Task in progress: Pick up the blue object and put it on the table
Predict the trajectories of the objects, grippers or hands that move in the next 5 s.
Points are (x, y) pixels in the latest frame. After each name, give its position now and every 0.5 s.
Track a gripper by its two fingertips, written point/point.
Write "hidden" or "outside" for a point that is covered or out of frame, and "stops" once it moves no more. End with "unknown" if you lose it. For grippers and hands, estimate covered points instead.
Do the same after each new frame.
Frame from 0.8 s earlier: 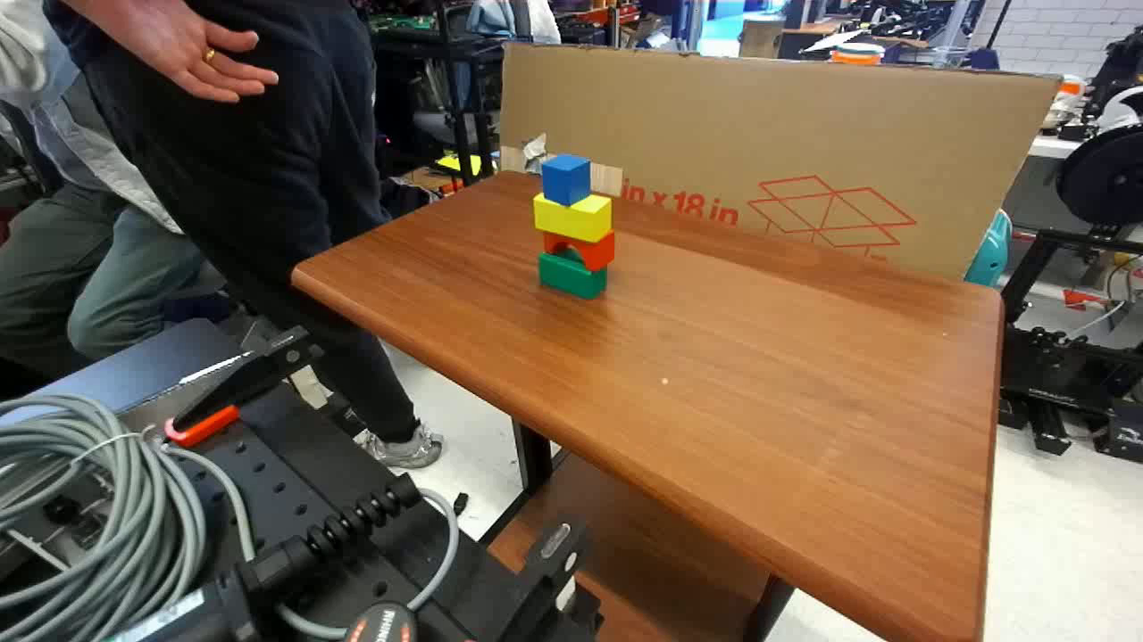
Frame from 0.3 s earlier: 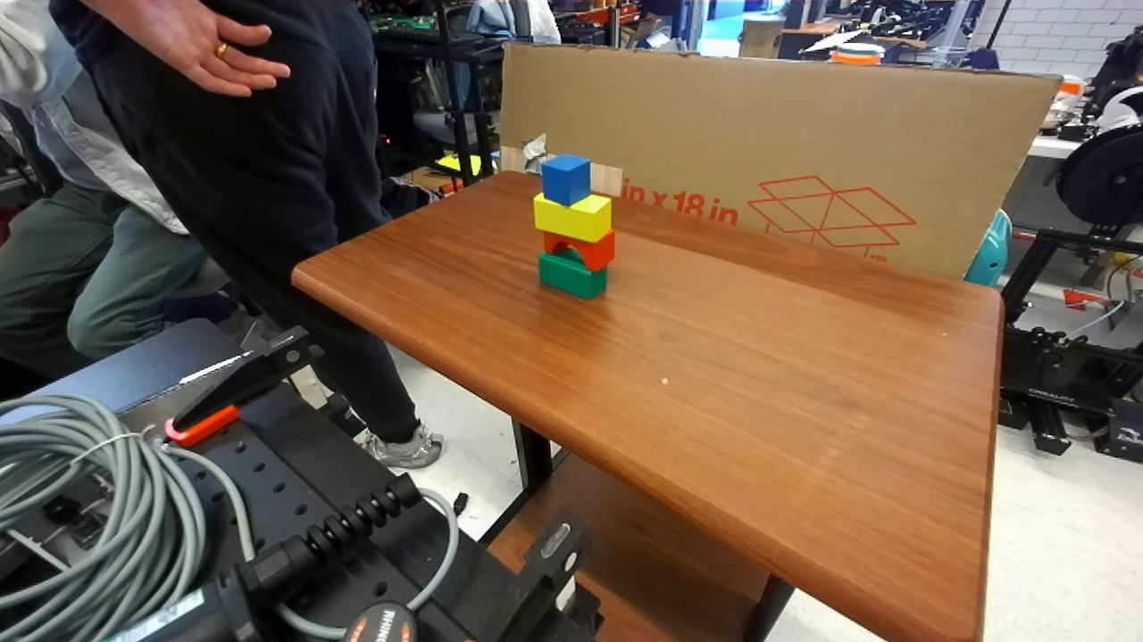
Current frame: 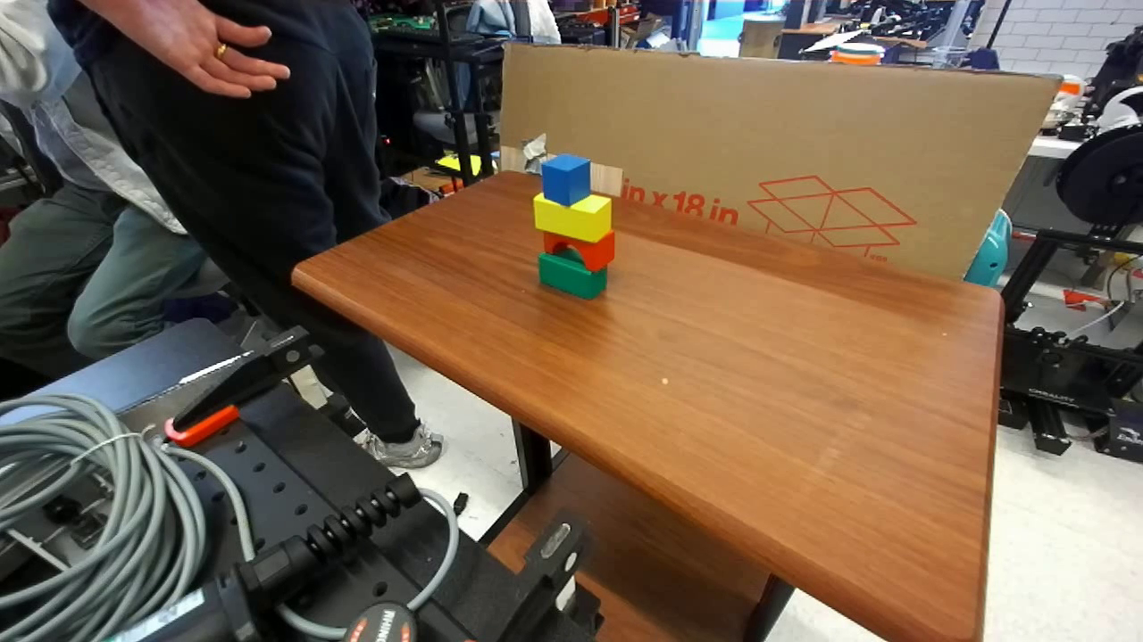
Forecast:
blue cube: (566, 180) (566, 180) (566, 180) (566, 180) (566, 180) (566, 180) (566, 180) (566, 180) (555, 169) (512, 142) (455, 161)
gripper: outside outside outside outside (574, 68)/(486, 61) (589, 127)/(506, 111) (587, 168)/(508, 149) (586, 188)/(530, 172) (583, 170)/(555, 163) (523, 116)/(493, 110) (466, 155)/(441, 150)

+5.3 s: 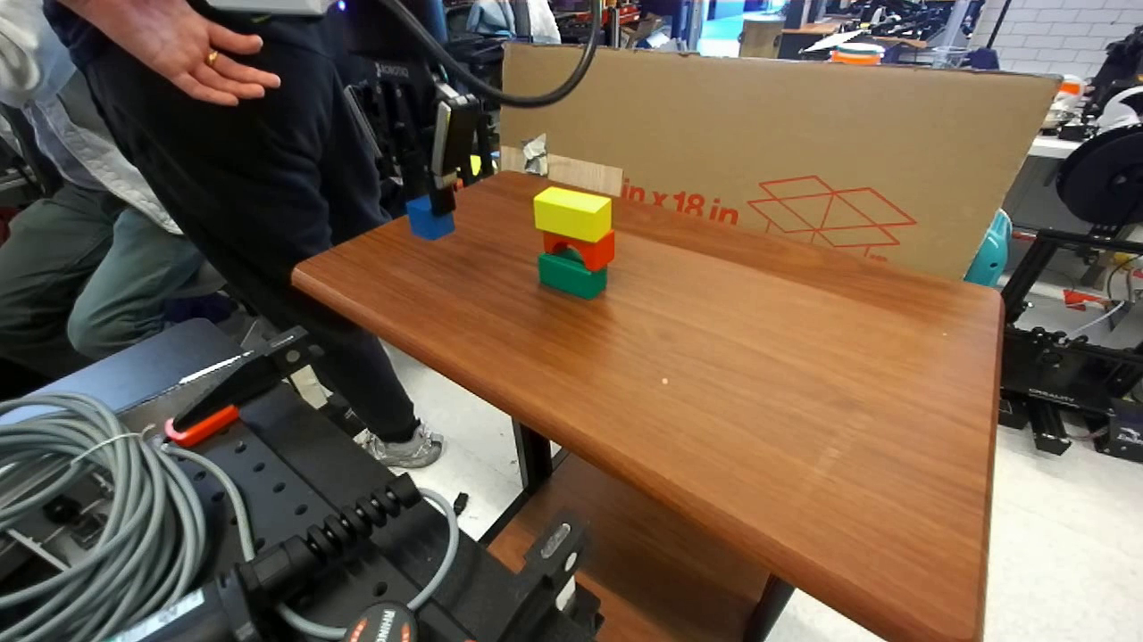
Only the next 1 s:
blue cube: (430, 216) (431, 237) (432, 257)
gripper: (443, 210)/(421, 203) (443, 261)/(423, 252) (458, 244)/(419, 226)

